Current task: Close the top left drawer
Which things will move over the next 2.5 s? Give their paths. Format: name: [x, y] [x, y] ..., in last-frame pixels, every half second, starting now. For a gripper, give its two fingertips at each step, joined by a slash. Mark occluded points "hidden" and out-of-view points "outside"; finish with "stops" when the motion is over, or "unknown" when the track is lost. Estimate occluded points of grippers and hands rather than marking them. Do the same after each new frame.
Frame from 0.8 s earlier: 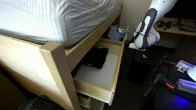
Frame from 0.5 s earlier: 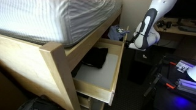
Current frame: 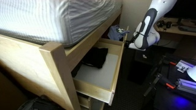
light wooden drawer: [97, 69] [97, 69] [95, 69] [88, 67] [82, 65] [77, 64]
gripper: [134, 50]/[126, 49] [136, 51]/[128, 50] [134, 50]/[126, 49] [122, 49]/[114, 46] [113, 46]/[106, 42] [113, 48]/[106, 44]

